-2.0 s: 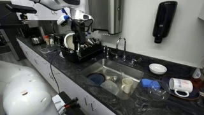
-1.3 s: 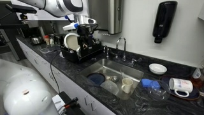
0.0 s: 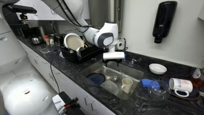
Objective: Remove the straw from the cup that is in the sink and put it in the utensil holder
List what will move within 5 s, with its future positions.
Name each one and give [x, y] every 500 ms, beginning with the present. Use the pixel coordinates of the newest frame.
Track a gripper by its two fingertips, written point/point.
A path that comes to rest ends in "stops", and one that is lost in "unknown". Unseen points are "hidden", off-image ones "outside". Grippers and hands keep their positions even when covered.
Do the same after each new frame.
clear straw: [123, 78] [123, 78] [123, 78] [123, 78] [123, 78] [124, 78] [126, 77] [127, 76] [130, 72] [129, 67] [118, 60]
gripper: [117, 66]/[107, 66] [117, 63]/[107, 63] [116, 60]/[106, 60] [121, 61]/[111, 63] [125, 67]/[116, 68] [129, 72]/[120, 73] [128, 73]/[124, 74] [127, 72]/[126, 72] [129, 68]/[128, 68] [130, 62]/[129, 62] [120, 50]/[118, 50]

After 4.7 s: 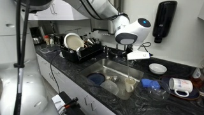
clear straw: [128, 65] [113, 57] [102, 52] [98, 49] [91, 45] [81, 39] [75, 39] [70, 41] [66, 43] [66, 44] [67, 47]
gripper: [128, 59]/[127, 59] [114, 46]/[113, 46] [102, 41]/[101, 41] [100, 41]/[99, 42] [90, 34]/[89, 34] [80, 29]/[79, 29] [74, 30]/[73, 30] [68, 32]/[67, 32] [66, 32]/[65, 33] [66, 33]/[65, 34] [67, 37]/[66, 38]

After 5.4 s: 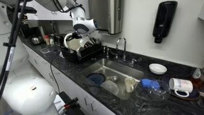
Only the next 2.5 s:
clear straw: [68, 49] [68, 50] [68, 50] [71, 49] [74, 48] [75, 47]
gripper: [68, 40]/[67, 41] [68, 43]/[67, 44] [69, 42]/[66, 44] [72, 40]/[67, 43] [75, 40]/[71, 43] [81, 40]/[77, 42]

